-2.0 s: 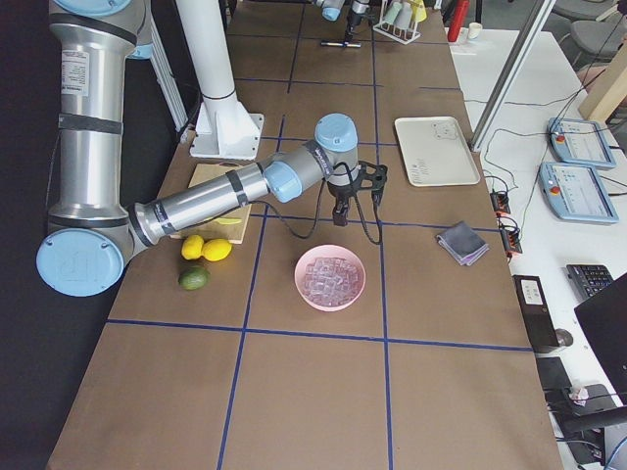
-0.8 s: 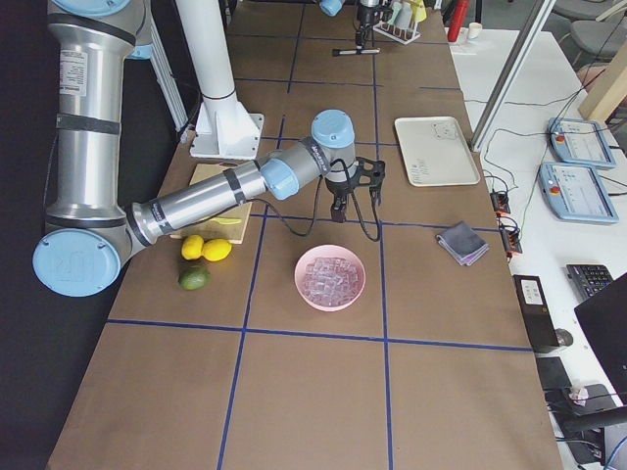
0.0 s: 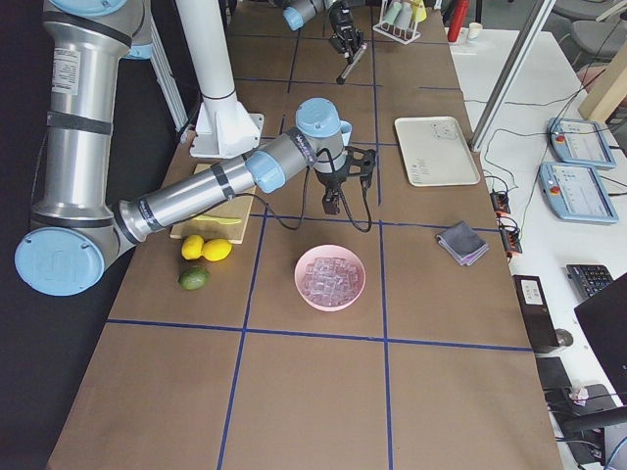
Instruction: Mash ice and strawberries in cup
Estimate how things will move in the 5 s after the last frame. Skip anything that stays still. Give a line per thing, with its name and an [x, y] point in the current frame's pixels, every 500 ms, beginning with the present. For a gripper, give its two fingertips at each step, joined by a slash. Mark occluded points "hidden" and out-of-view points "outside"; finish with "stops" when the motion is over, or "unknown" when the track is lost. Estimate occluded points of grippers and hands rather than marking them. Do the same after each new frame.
metal muddler with black tip: [352, 64] [349, 78] [347, 93] [345, 103] [342, 107] [340, 110] [349, 100] [364, 83] [370, 66] [366, 49] [357, 43]
robot's left gripper: [357, 64]/[351, 66] [348, 81]/[343, 84] [349, 93]/[344, 97] [349, 101]/[344, 105] [345, 107]/[340, 111] [343, 109]/[338, 112] [346, 96]/[340, 99] [370, 77]/[365, 80] [381, 62]/[378, 65] [372, 48]/[370, 52] [350, 39]/[349, 43]
robot's right gripper: [343, 182]/[337, 211] [342, 183]/[335, 212] [342, 182]/[335, 212] [342, 182]/[335, 211] [342, 182]/[335, 212] [341, 184]/[334, 213] [340, 184]/[333, 214] [335, 192]/[327, 221] [327, 201]/[319, 230] [319, 227]/[313, 258] [314, 252]/[310, 284]

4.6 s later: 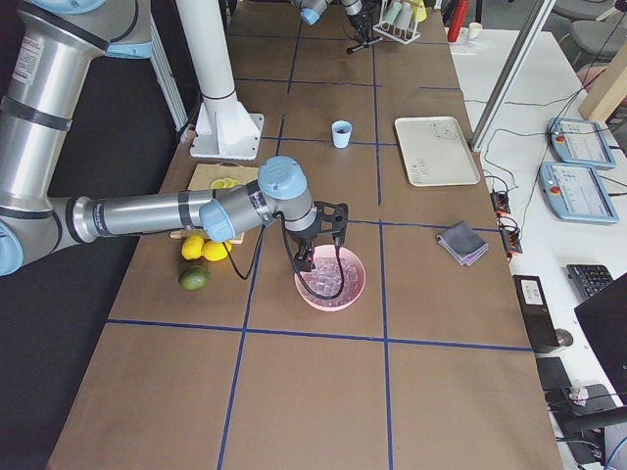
metal muddler with black tip: [364, 45] [355, 42] [345, 39] [336, 36] [334, 39] stops
robot's left gripper: [368, 46]/[366, 50] [346, 38]/[346, 42] [339, 37]/[339, 41] [337, 38]/[336, 42] [335, 40]/[334, 46] [337, 34]/[336, 47] [337, 12]/[335, 23] outside outside stops
robot's right gripper: [318, 234]/[312, 266] [313, 254]/[310, 286] [314, 256]/[312, 289] [315, 255]/[313, 288] [315, 255]/[313, 287] [315, 255]/[313, 288] [311, 254]/[309, 288] [306, 268]/[307, 302] [306, 271]/[307, 306] stops

